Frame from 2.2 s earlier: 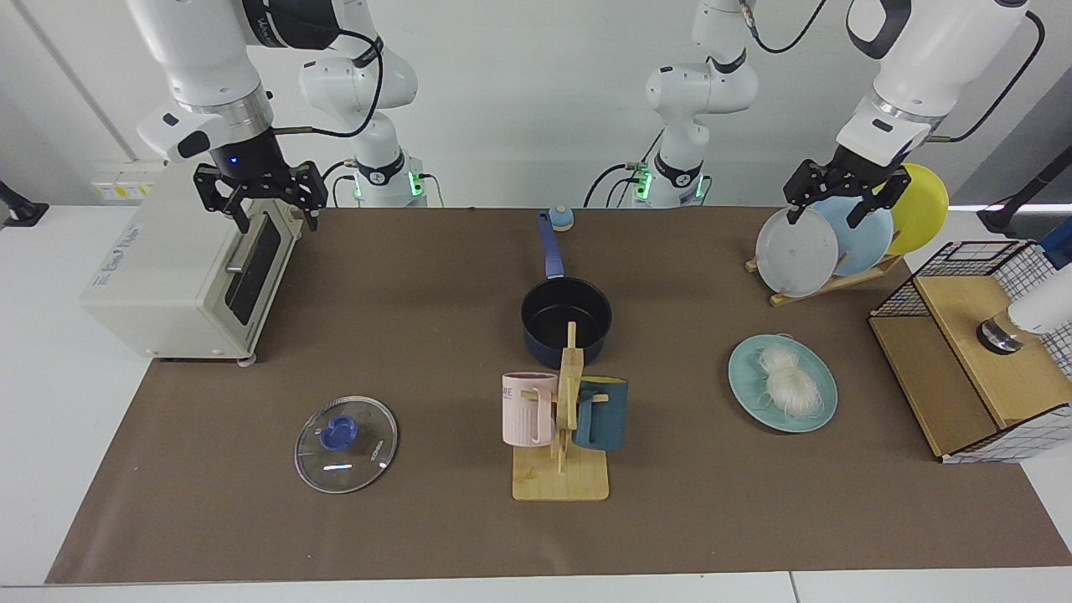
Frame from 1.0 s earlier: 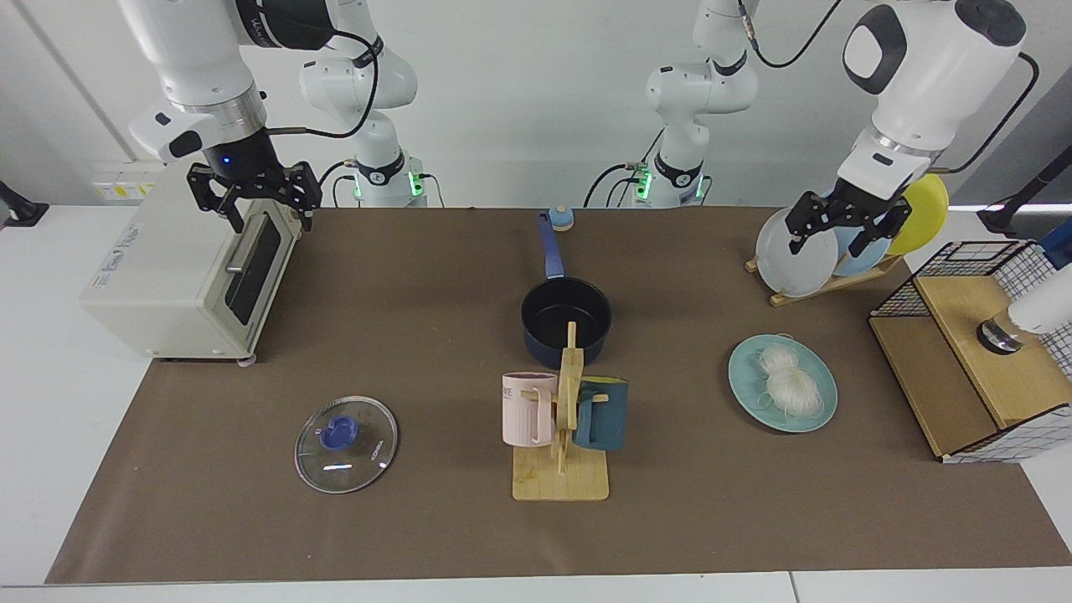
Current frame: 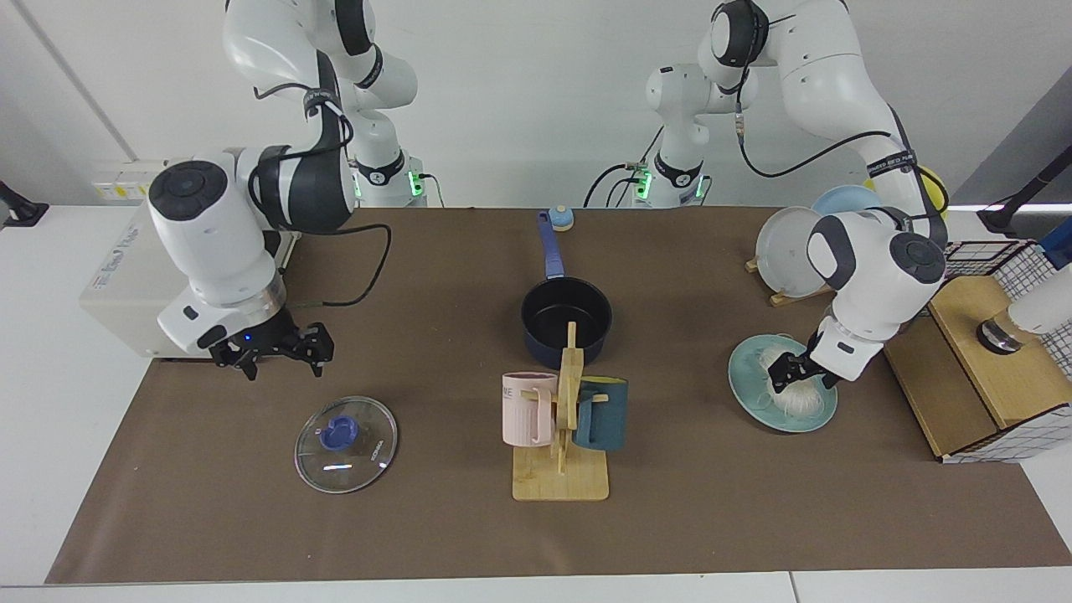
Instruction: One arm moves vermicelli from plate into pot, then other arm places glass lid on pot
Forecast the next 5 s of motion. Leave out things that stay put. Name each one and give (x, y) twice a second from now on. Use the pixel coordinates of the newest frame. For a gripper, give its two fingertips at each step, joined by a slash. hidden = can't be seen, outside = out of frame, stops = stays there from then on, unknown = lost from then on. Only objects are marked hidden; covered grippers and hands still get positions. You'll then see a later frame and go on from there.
white vermicelli bundle: (789, 384) (792, 386) (785, 368) (709, 324) (610, 304) (565, 308) (560, 315) stops
glass lid with blue knob: (345, 444) (345, 444) (345, 444) (345, 444) (344, 444) (340, 444) (332, 433) (320, 390) (331, 362) (398, 307) (478, 287)
robot's left gripper: (776, 389)/(822, 385) (764, 390)/(804, 386) (769, 375)/(793, 371) (656, 323)/(680, 318) (569, 304)/(593, 302) (548, 311)/(570, 310) (548, 318)/(577, 318) (571, 305)/(618, 302) (673, 278)/(726, 272) (745, 237)/(802, 239) (785, 236)/(842, 241)
robot's right gripper: (261, 388)/(321, 385) (288, 434)/(343, 429) (311, 437)/(365, 430) (316, 441)/(368, 434) (320, 446)/(356, 441) (322, 446)/(359, 441) (306, 432)/(346, 427) (295, 379)/(337, 375) (304, 320)/(346, 316) (430, 286)/(468, 284) (508, 275)/(544, 273)

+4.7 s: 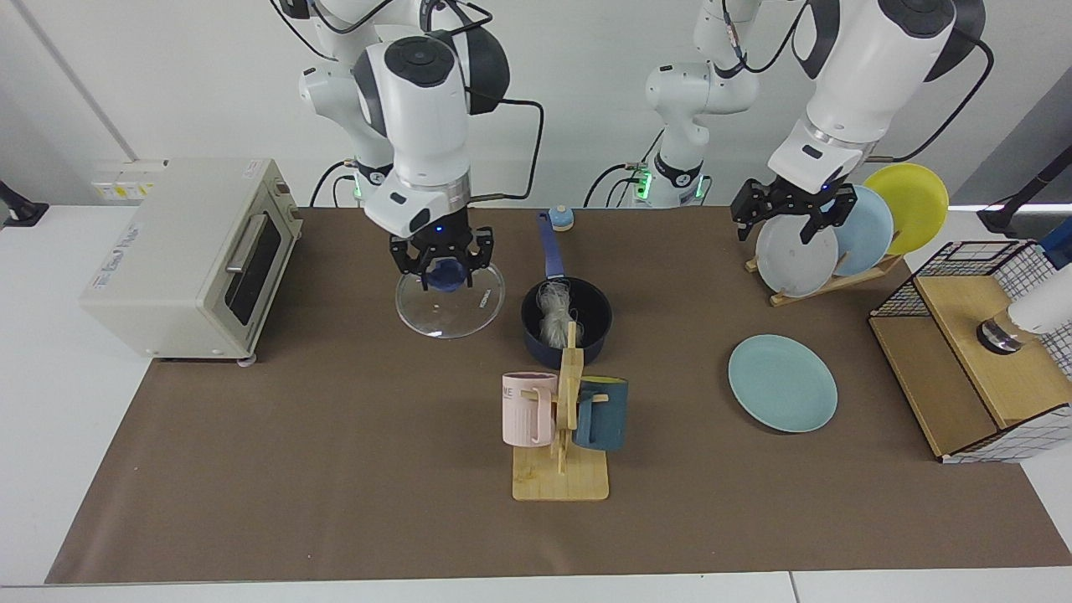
glass lid with blue knob: (449, 295) (500, 282) (559, 296) (564, 304) (567, 309) stops
robot's right gripper: (472, 274)/(509, 271) (530, 284)/(564, 282) (554, 286)/(587, 285) (553, 298)/(585, 298) (550, 300)/(582, 300) (554, 303)/(586, 302) (554, 306)/(586, 304) (553, 307)/(585, 305) (548, 307)/(588, 305) (544, 303)/(592, 301) (477, 274)/(533, 276)

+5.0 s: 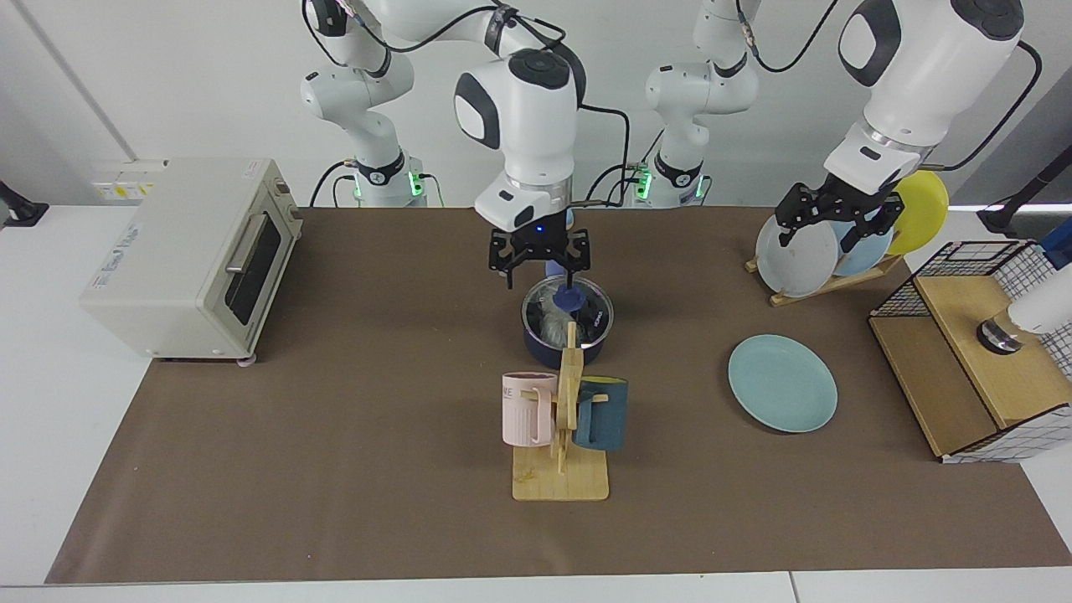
robot's right gripper: (475, 274)/(531, 275) (367, 261)/(429, 263) (299, 263)/(364, 266) (278, 260)/(342, 263) (268, 258)/(331, 262) stops

